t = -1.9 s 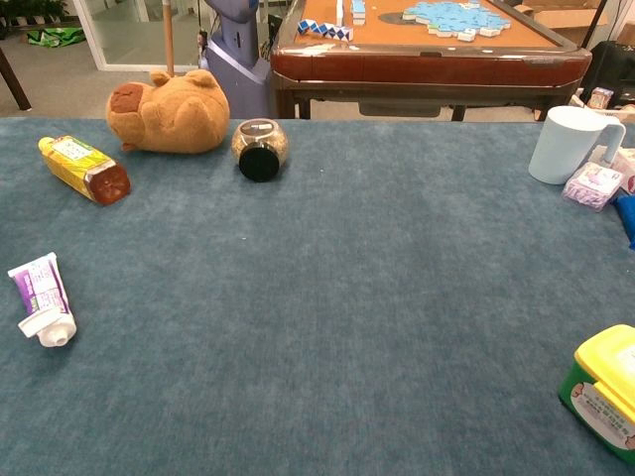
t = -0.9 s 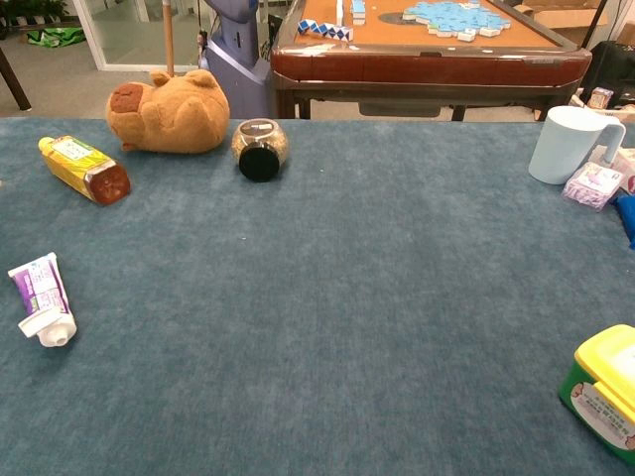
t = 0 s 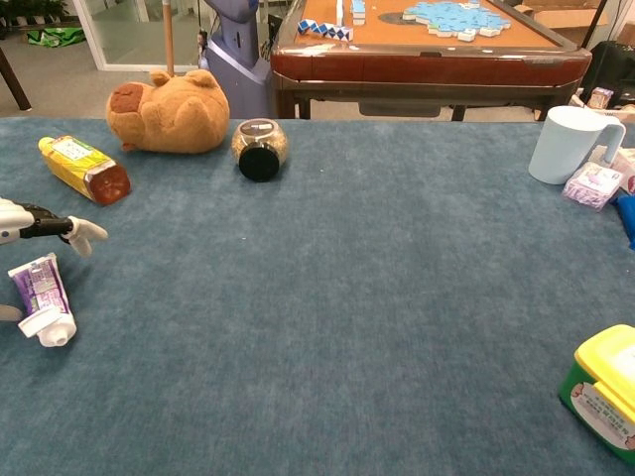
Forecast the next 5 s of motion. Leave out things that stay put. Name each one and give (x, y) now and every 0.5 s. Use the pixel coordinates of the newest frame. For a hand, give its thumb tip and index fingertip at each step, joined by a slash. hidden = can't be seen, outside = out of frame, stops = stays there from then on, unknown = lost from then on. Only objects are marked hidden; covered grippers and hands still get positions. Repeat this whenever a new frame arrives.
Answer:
purple and white toothpaste tube: (45, 299) (76, 269) (77, 269) (56, 281) (51, 284) (51, 285) (49, 291) stops
left robot hand: (21, 315)/(106, 236) (56, 276)/(113, 204) (45, 277)/(94, 238) (17, 287)/(58, 259) (4, 290)/(35, 254) (0, 297)/(38, 258) (0, 301)/(33, 260) (3, 301)/(41, 257) (23, 304)/(65, 262) (24, 307)/(62, 269) (20, 313)/(54, 275)

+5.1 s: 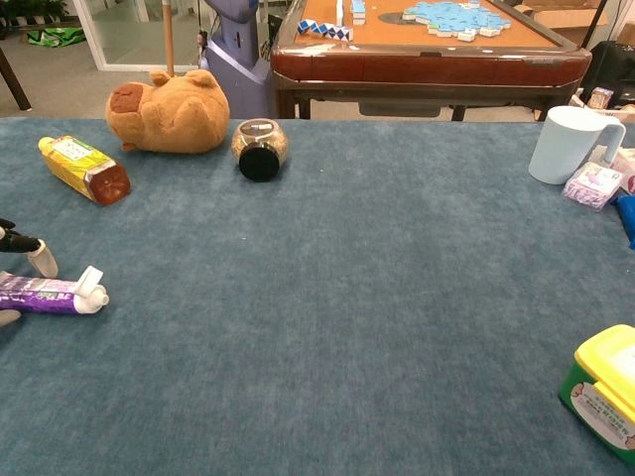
purple and white toothpaste tube: (49, 295) (49, 294) (54, 280) (93, 238) (157, 188) (203, 160) (225, 154) (230, 154) (217, 146) (204, 138) (203, 127)
left robot hand: (20, 314)/(53, 277) (29, 309)/(53, 279) (39, 293)/(51, 271) (80, 252)/(88, 230) (145, 203)/(153, 179) (192, 175)/(197, 149) (216, 167)/(219, 140) (221, 166)/(224, 139) (205, 160)/(207, 132) (190, 153)/(191, 124) (189, 144)/(189, 114)
right robot hand: outside outside outside outside (515, 108)/(458, 0) (437, 119)/(386, 19) (341, 150)/(305, 68) (302, 176)/(273, 102) (318, 180)/(294, 114) (311, 176)/(291, 112) (301, 124)/(279, 78)

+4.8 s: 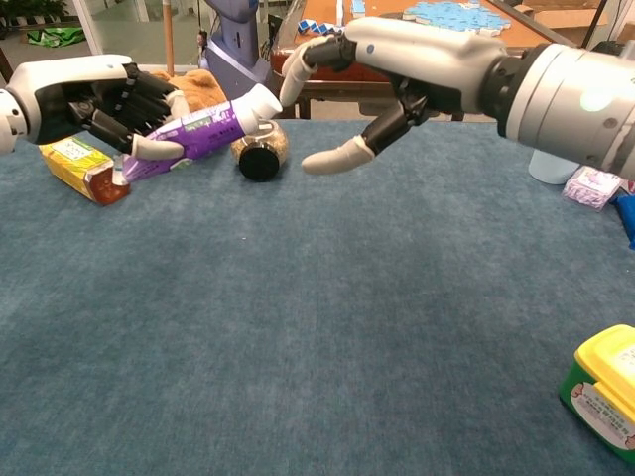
purple and white toothpaste tube: (196, 135) (213, 116) (229, 99) (237, 88) (234, 89) (228, 89) (215, 103) (190, 167) (175, 238) (177, 267) (176, 270)
left robot hand: (183, 151)/(183, 121) (199, 135)/(198, 104) (215, 120)/(211, 87) (224, 110)/(217, 76) (223, 109)/(215, 73) (220, 108)/(212, 72) (207, 120)/(201, 87) (184, 178)/(185, 151) (161, 234)/(176, 211) (118, 223)/(150, 200) (68, 190)/(107, 167)
right robot hand: (304, 166)/(285, 104) (297, 62)/(271, 39) (273, 0)/(243, 0) (233, 0)/(205, 0) (213, 0)/(189, 0) (214, 0)/(190, 0) (278, 0)/(253, 0) (352, 0)/(327, 0) (407, 9)/(386, 0) (482, 46)/(465, 3) (548, 81)/(529, 8)

